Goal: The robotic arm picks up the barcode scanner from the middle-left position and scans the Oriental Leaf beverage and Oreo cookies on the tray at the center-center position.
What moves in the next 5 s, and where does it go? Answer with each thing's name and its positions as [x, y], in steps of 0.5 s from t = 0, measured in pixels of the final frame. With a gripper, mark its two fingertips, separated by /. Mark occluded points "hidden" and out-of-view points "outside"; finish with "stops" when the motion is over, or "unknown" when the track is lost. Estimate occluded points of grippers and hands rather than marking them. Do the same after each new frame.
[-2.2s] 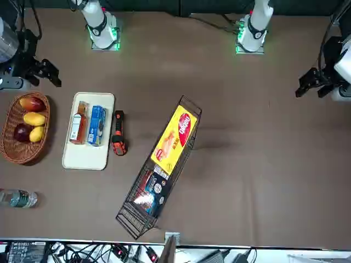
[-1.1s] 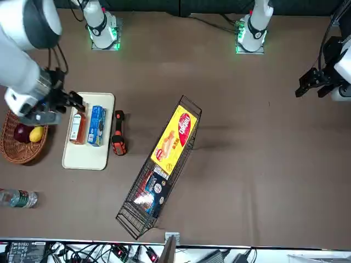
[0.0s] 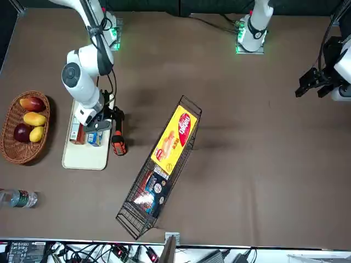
red and black barcode scanner: [118, 135] [118, 135] [118, 135] [118, 135] [118, 135] [118, 135] [118, 135] [115, 137] [106, 135] [89, 126] [85, 124]
left gripper: [123, 119]/[108, 121] [123, 122]/[109, 123] [127, 128]/[113, 128] [127, 128]/[113, 129] [127, 128]/[113, 129] [127, 128]/[113, 129] [124, 129]/[114, 129] [120, 130]/[112, 131] [111, 127]/[102, 127] [93, 118]/[85, 118] [89, 116]/[80, 116]

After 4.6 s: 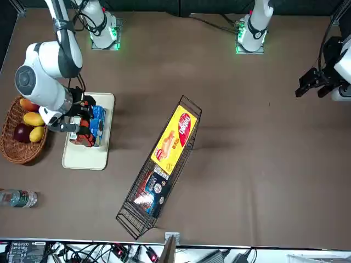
red and black barcode scanner: [86, 125] [85, 124] [84, 123] [85, 123] [87, 122] [87, 121] [77, 119] [70, 118] [67, 119] [68, 120] [70, 122]
left gripper: [90, 117]/[82, 117] [89, 116]/[80, 116] [88, 116]/[79, 116] [89, 115]/[80, 115] [91, 115]/[82, 115] [91, 114]/[82, 114] [81, 111]/[72, 111] [74, 110]/[65, 110] [71, 111]/[63, 111] [71, 113]/[63, 113] [74, 115]/[65, 115]

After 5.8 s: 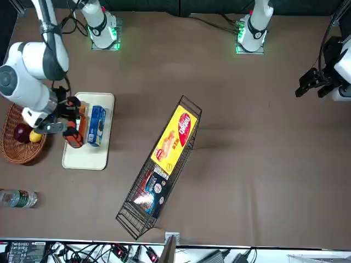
red and black barcode scanner: [73, 125] [99, 127] [117, 131] [122, 133] stops
left gripper: [77, 118]/[69, 118] [103, 119]/[94, 120] [121, 124]/[112, 124] [126, 127]/[118, 127] [128, 128]/[119, 129] [118, 125]/[106, 126] [108, 122]/[93, 123] [96, 115]/[78, 117] [79, 102]/[58, 104] [61, 88]/[39, 90] [50, 79]/[26, 82]

